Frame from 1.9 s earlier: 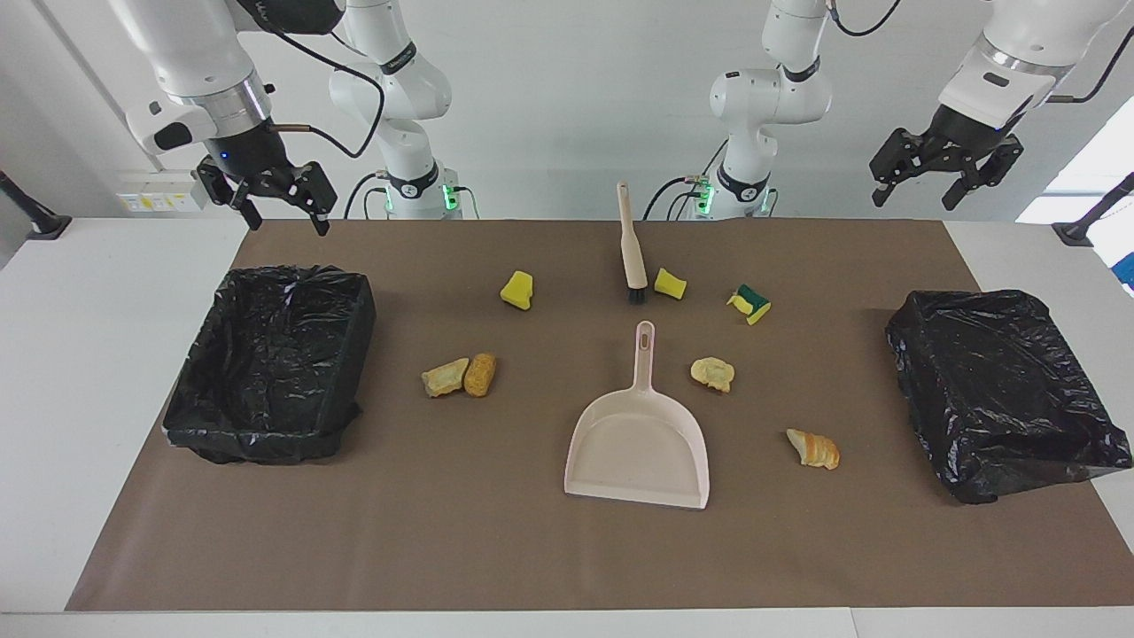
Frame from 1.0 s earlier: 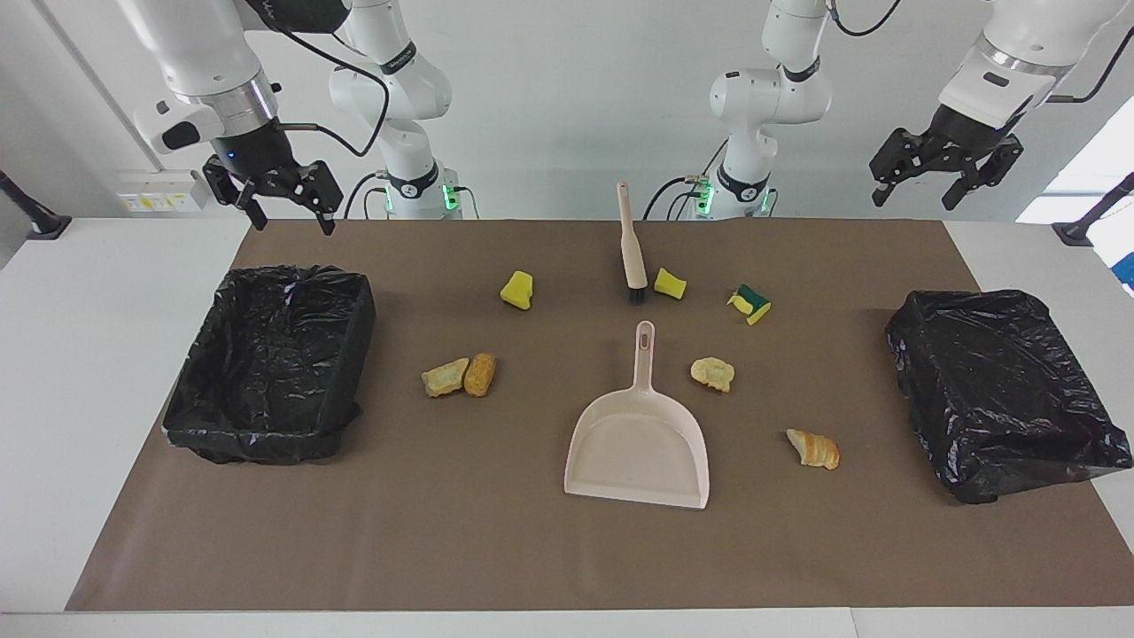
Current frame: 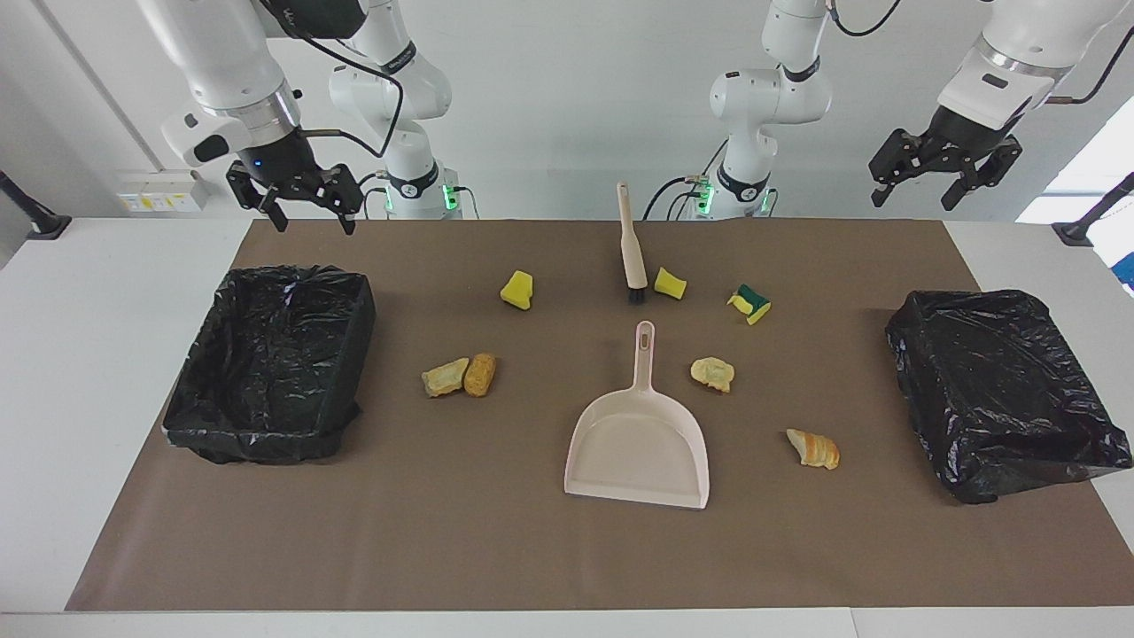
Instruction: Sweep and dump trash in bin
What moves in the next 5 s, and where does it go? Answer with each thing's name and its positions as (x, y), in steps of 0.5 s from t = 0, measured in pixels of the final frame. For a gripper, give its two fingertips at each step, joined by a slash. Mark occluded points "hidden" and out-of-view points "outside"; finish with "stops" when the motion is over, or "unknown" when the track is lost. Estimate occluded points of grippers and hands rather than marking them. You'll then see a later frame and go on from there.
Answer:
hand brush with black bristles: (631, 248) (631, 248) (631, 248) (631, 248) (631, 248) (631, 248) (631, 248) (631, 248) (631, 251) (635, 254) (655, 266)
robot's left gripper: (881, 202)/(946, 204) (876, 202)/(941, 204) (805, 189)/(867, 193) (685, 172)/(737, 174) (633, 199)/(677, 199) (617, 212)/(657, 211) (610, 215)/(649, 215) (616, 217)/(642, 217) (622, 220)/(633, 220) (625, 217)/(636, 218) (646, 227)/(657, 228)
robot's right gripper: (287, 228)/(349, 231) (362, 279)/(422, 278) (439, 332)/(495, 333) (509, 351)/(560, 358) (568, 350)/(616, 361) stops

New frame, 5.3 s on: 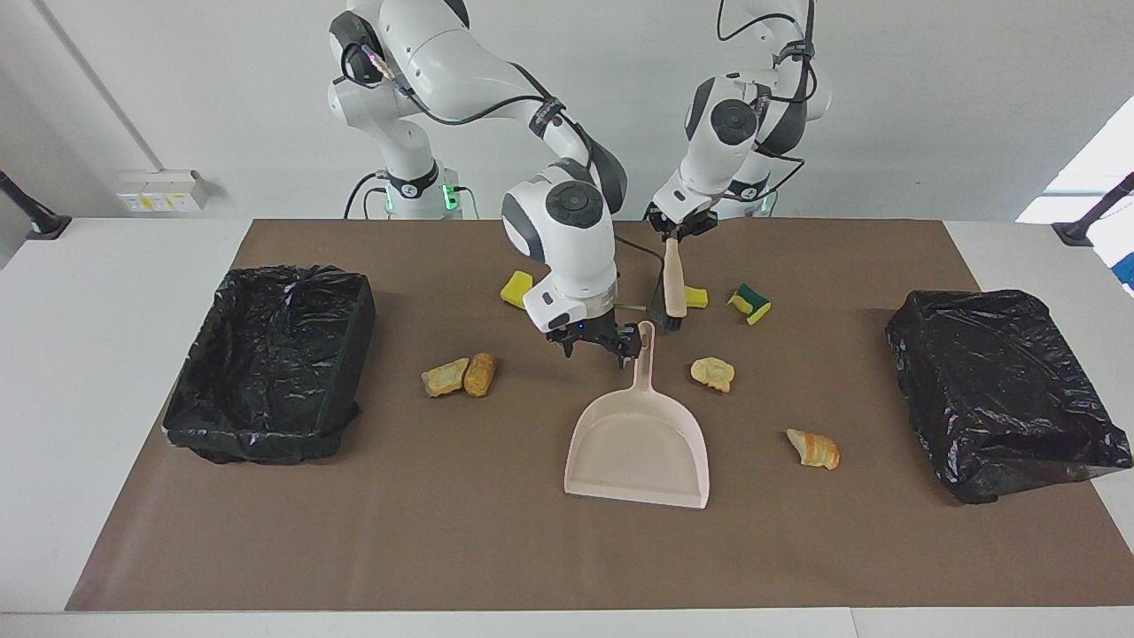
beige dustpan: (638, 440) (638, 440) (638, 440) (638, 440) (635, 439) (633, 439) (638, 442) (638, 427) (616, 407) (605, 373) (607, 356)
hand brush with black bristles: (673, 278) (714, 298) (771, 317) (827, 366) (858, 418) (874, 458) (843, 431) (807, 377) (810, 342) (819, 312) (808, 307)
yellow sponge piece: (693, 296) (729, 319) (758, 339) stops
striped croissant piece: (813, 448) (813, 448) (813, 448) (813, 448) (813, 448) (813, 448) (797, 433) (754, 393) (749, 383) stops
robot's left gripper: (663, 238)/(674, 239) (704, 257)/(715, 258) (757, 272)/(769, 273) (804, 305)/(818, 307) (873, 392)/(888, 398) (902, 418)/(917, 427) (877, 395)/(890, 405) (833, 335)/(844, 344) (822, 293)/(835, 298) (798, 260)/(810, 256) (776, 279)/(786, 273)
robot's right gripper: (571, 355)/(620, 365) (599, 337)/(648, 344) (606, 344)/(654, 349) (610, 353)/(653, 357) (618, 358)/(647, 360) (623, 360)/(640, 362) (614, 367)/(631, 366) (587, 356)/(601, 350) (542, 368)/(550, 356) (529, 364)/(530, 349) (535, 358)/(535, 344)

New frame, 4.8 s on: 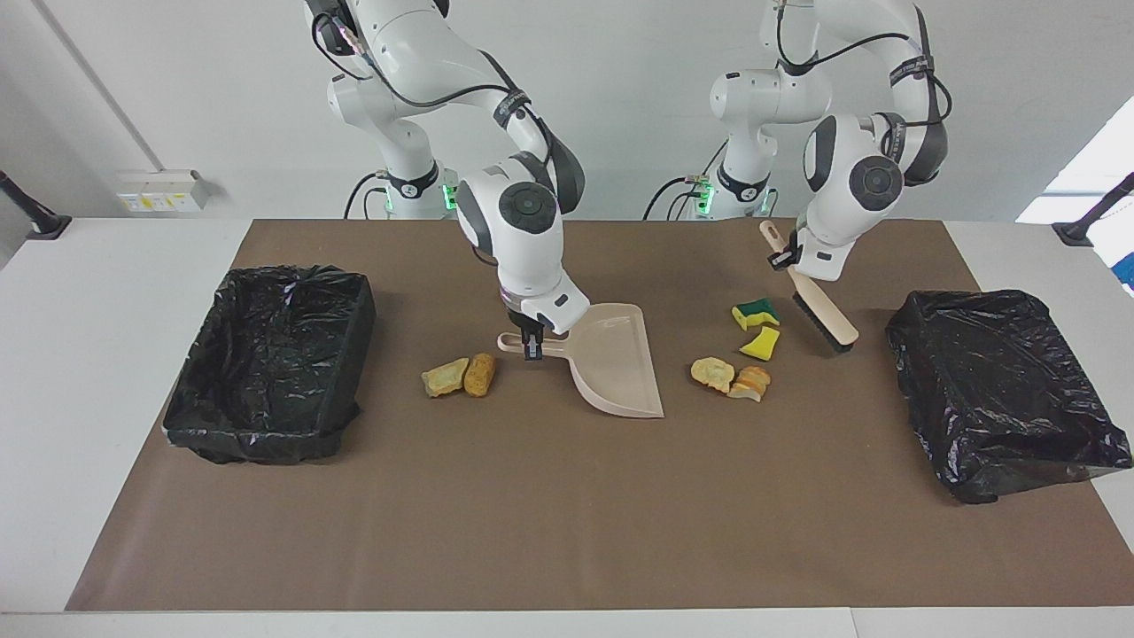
hand brush with black bristles: (813, 296) (800, 326) (787, 347) (737, 348) (670, 341) (692, 329) (735, 304) (775, 288) (738, 327) (671, 345) (658, 346)
yellow sponge piece: (760, 344) (760, 344) (753, 347) (713, 347) (645, 335) (648, 335) (649, 335) (649, 335) (649, 335) (613, 350) (611, 361)
green and yellow sponge piece: (755, 314) (755, 314) (755, 314) (755, 314) (755, 314) (755, 314) (755, 314) (755, 314) (710, 340) (650, 366) (637, 368)
pale round bread piece: (712, 374) (712, 374) (711, 374) (680, 367) (617, 344) (617, 344) (617, 344) (617, 344) (617, 344) (590, 344) (590, 349)
striped croissant piece: (749, 383) (749, 383) (748, 383) (706, 381) (631, 367) (632, 366) (633, 365) (633, 365) (633, 365) (616, 385) (612, 393)
robot's left gripper: (782, 266)/(792, 260) (773, 298)/(784, 295) (762, 308)/(774, 310) (703, 298)/(715, 302) (670, 301)/(682, 304) (690, 272)/(702, 268) (731, 253)/(741, 246) (744, 262)/(752, 254) (711, 301)/(721, 295) (644, 315)/(655, 311) (628, 314)/(639, 311)

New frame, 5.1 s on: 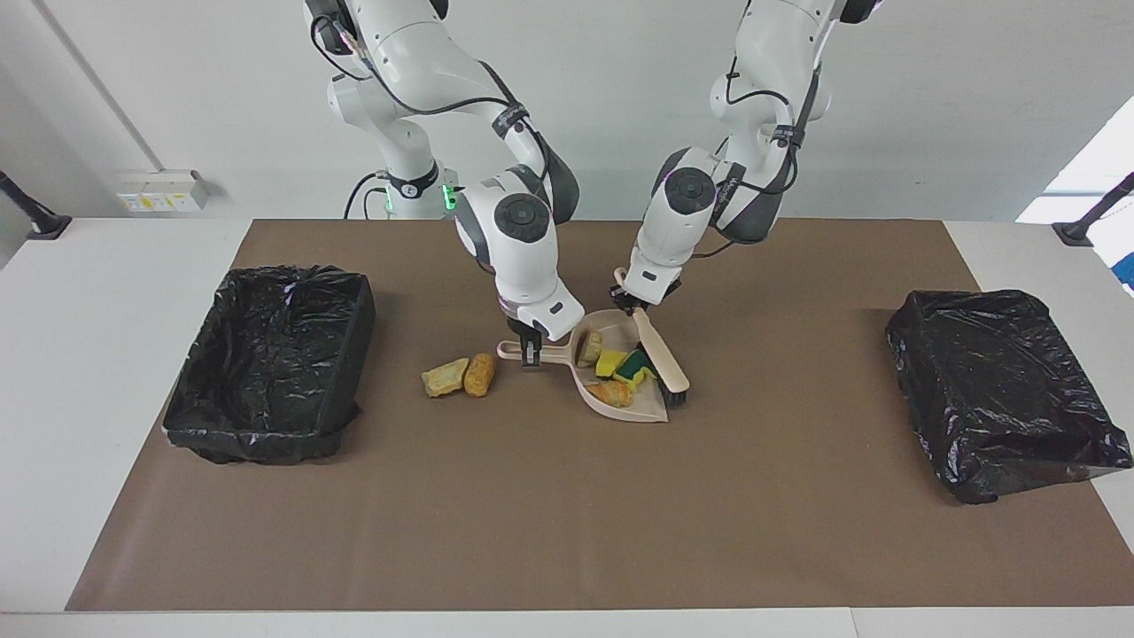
beige dustpan: (606, 363) (600, 365) (595, 369) (578, 370) (536, 368) (468, 372) (366, 359) (267, 322) (238, 313) (210, 299) (188, 272)
hand brush with black bristles: (657, 346) (666, 322) (665, 314) (633, 267) (614, 251) (609, 248) stops
yellow sponge piece: (611, 362) (611, 365) (605, 369) (590, 370) (551, 366) (483, 370) (379, 356) (278, 319) (262, 317) (285, 336) (297, 344)
green and yellow sponge piece: (636, 369) (637, 367) (632, 372) (617, 372) (582, 369) (515, 376) (414, 362) (316, 322) (298, 324) (309, 353) (317, 356)
pale round bread piece: (590, 349) (586, 353) (581, 356) (564, 356) (526, 350) (460, 352) (360, 338) (266, 301) (243, 298) (271, 307) (309, 311)
striped croissant piece: (611, 393) (604, 397) (596, 401) (580, 402) (536, 402) (462, 408) (354, 394) (253, 354) (232, 347) (242, 348) (268, 352)
robot's left gripper: (629, 312)/(640, 309) (642, 285)/(654, 281) (630, 256)/(642, 253) (617, 233)/(628, 231) (602, 215)/(613, 214) (600, 214)/(610, 214) (601, 215)/(612, 215) (602, 218)/(615, 218) (602, 234)/(646, 237) (694, 248)/(749, 251) (834, 199)/(897, 204)
robot's right gripper: (532, 365)/(533, 351) (524, 368)/(525, 353) (517, 369)/(519, 354) (497, 372)/(498, 357) (453, 366)/(455, 350) (376, 366)/(382, 349) (264, 345)/(273, 328) (158, 306)/(169, 290) (113, 291)/(123, 275) (98, 264)/(107, 247) (56, 223)/(66, 205)

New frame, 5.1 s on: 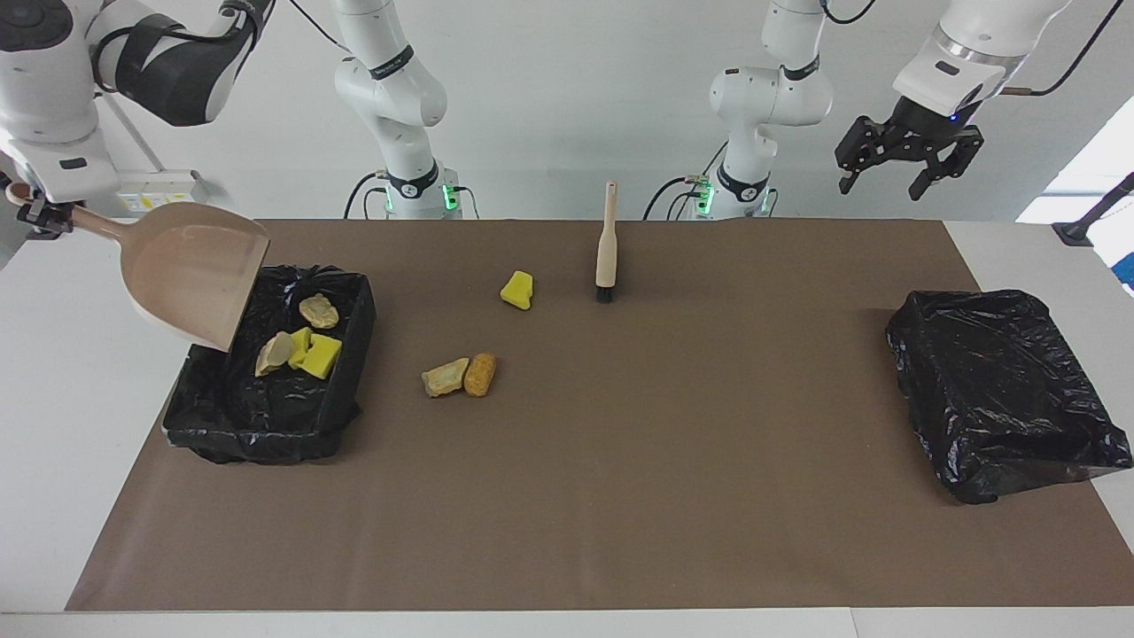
beige dustpan: (182, 266) (240, 309) (325, 364) (389, 403) (566, 444) (614, 436) stops
robot's left gripper: (848, 189)/(913, 194) (867, 193)/(933, 196) (872, 188)/(938, 191) (862, 185)/(927, 189) (861, 182)/(927, 186) (864, 183)/(928, 186) (861, 182)/(926, 185) (850, 200)/(916, 205) (755, 281)/(817, 291) (649, 338)/(704, 345) (603, 365)/(654, 370)
robot's right gripper: (66, 227)/(77, 211) (157, 264)/(173, 249) (267, 308)/(286, 297) (395, 357)/(414, 349) (541, 358)/(558, 355) (601, 360)/(617, 359) (596, 356)/(635, 356) (594, 291)/(643, 292) (585, 237)/(630, 241) (586, 217)/(628, 220) (593, 213)/(633, 217)

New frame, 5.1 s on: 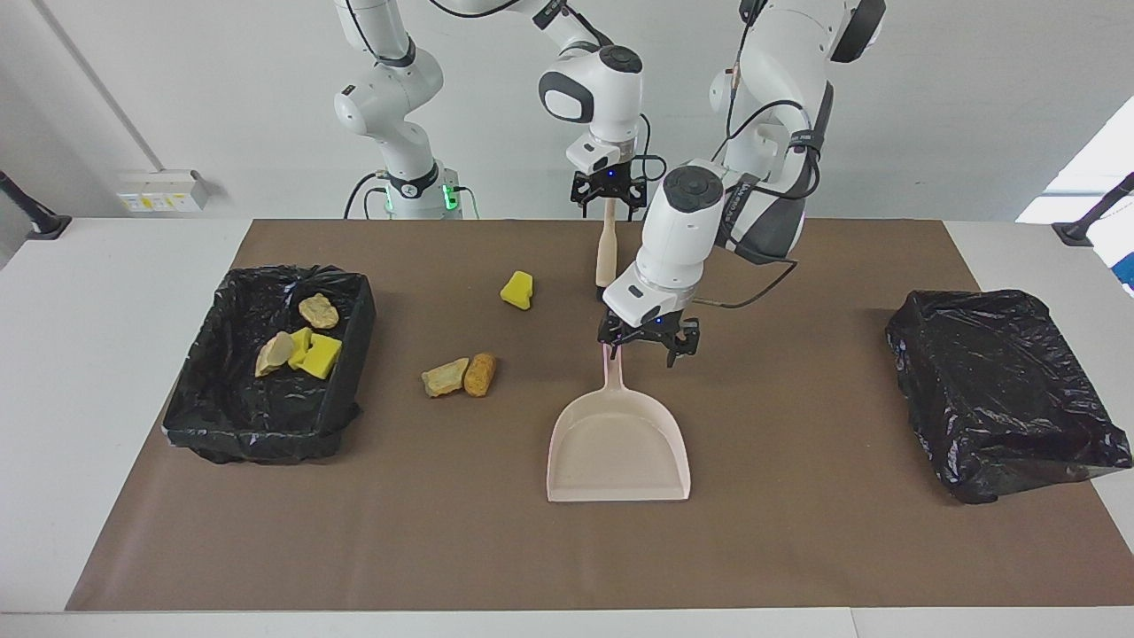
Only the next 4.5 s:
beige dustpan: (618, 438) (618, 438) (618, 440) (660, 399) (668, 376) (655, 367) (645, 358) (642, 355) stops
hand brush with black bristles: (606, 246) (606, 246) (606, 246) (604, 248) (603, 248) (561, 267) (480, 319) (423, 359) (450, 355) (535, 342)
pale bread wedge: (445, 376) (445, 376) (445, 376) (445, 376) (445, 376) (445, 376) (445, 376) (445, 375) (477, 368) (557, 351)
golden brown bread piece: (480, 374) (480, 374) (480, 374) (480, 374) (480, 374) (480, 374) (480, 374) (480, 374) (508, 369) (583, 357)
robot's left gripper: (602, 367)/(652, 371) (590, 381)/(636, 383) (610, 384)/(627, 386) (686, 344)/(702, 353) (718, 341)/(726, 355) (692, 337)/(697, 352) (690, 330)/(694, 345) stops
robot's right gripper: (594, 213)/(632, 217) (593, 216)/(624, 220) (595, 218)/(619, 222) (603, 217)/(618, 219) (604, 217)/(614, 219) (541, 227)/(553, 228) (463, 297)/(477, 297) (398, 316)/(411, 316) (454, 315)/(467, 315) (537, 299)/(549, 298)

